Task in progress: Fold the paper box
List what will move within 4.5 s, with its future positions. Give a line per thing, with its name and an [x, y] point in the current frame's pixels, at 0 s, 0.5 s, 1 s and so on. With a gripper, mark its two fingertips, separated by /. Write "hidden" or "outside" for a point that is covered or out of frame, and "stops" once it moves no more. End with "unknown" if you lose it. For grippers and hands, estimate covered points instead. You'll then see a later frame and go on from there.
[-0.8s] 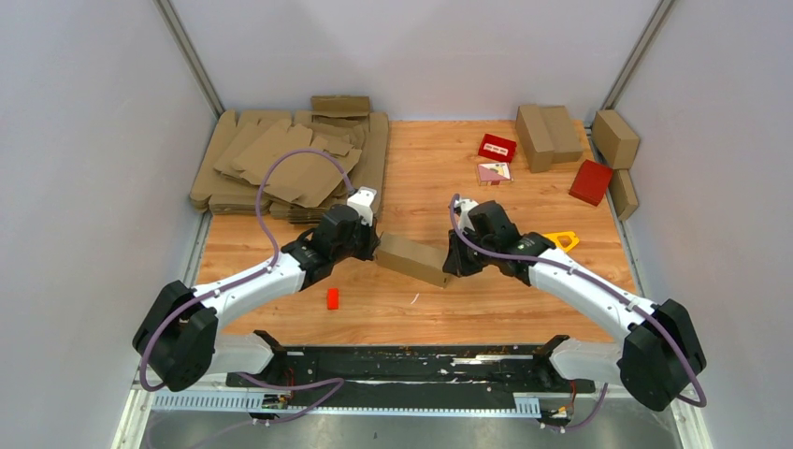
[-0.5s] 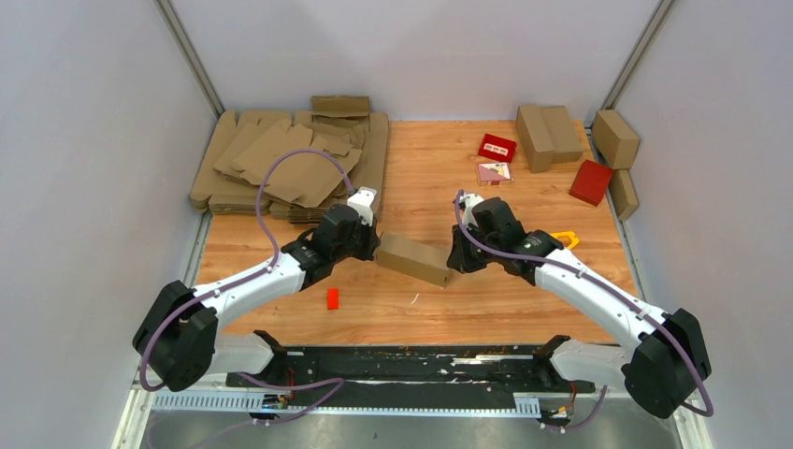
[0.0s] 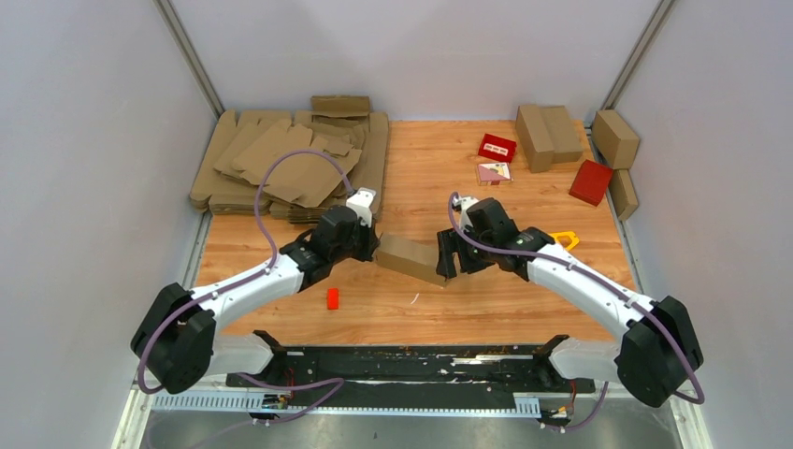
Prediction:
folded brown cardboard box: [414, 259] [414, 259] [414, 259] [425, 244] [470, 181] [547, 143] [561, 162] [557, 172] stops
robot's left gripper: [379, 242]/[379, 242] [349, 243]/[361, 247] [338, 246]/[350, 249] [336, 247]/[348, 250] [338, 247]/[350, 250] [339, 247]/[351, 251] [339, 250]/[352, 254] [341, 250]/[353, 253] [332, 250]/[361, 258] [329, 251]/[359, 259]
robot's right gripper: [438, 270]/[462, 263] [422, 259]/[451, 239] [410, 263]/[434, 240] [416, 258]/[429, 245] [464, 208]/[483, 198] [546, 152]/[564, 146] [540, 170]/[572, 160] [504, 189]/[540, 186] [480, 216]/[514, 217] [489, 209]/[523, 216]

